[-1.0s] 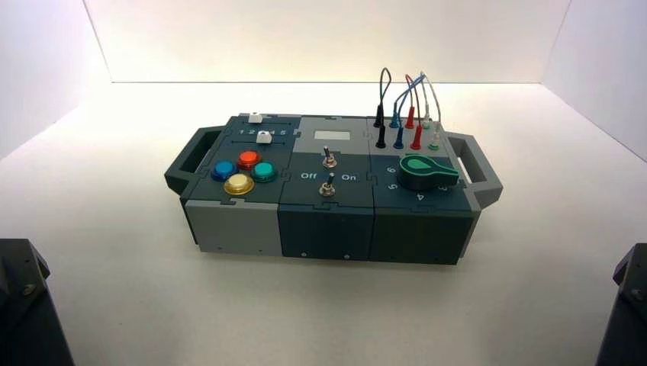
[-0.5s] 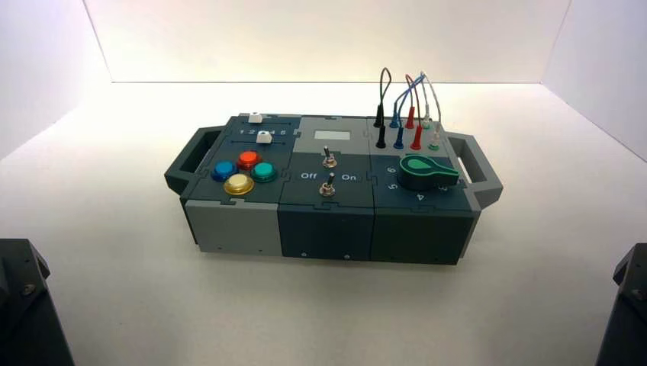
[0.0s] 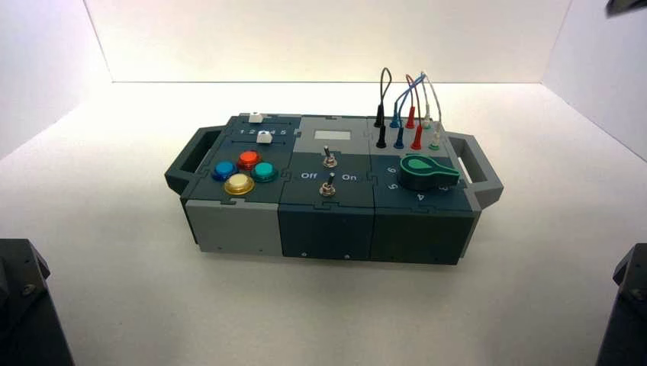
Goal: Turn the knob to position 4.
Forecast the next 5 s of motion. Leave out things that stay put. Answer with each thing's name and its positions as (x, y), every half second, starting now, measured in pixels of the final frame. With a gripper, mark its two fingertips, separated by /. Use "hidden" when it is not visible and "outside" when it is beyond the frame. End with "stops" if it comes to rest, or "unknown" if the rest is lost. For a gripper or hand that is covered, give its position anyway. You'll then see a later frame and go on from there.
left gripper: outside (95, 17)/(99, 15) (99, 22)/(103, 19) (103, 26)/(107, 23) (104, 23)/(108, 20) (106, 21)/(110, 19) stops
right gripper: (607, 11)/(611, 16) (606, 24)/(617, 29) (557, 62)/(567, 66) (503, 103)/(512, 107) (480, 133)/(488, 136) (459, 158)/(467, 160) (458, 171)/(465, 173) (459, 182)/(466, 183) (453, 187)/(460, 188) (445, 190)/(451, 191) (446, 194)/(452, 195)

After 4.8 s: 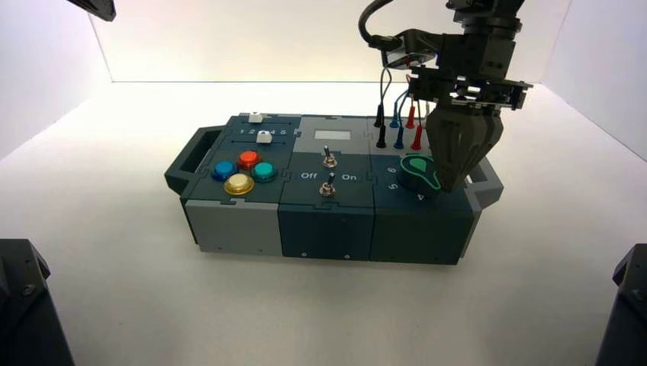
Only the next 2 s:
right gripper: (445, 191)/(451, 192) (447, 199)/(454, 200) (443, 202)/(450, 204) (439, 210)/(446, 212) (445, 200)/(453, 201)

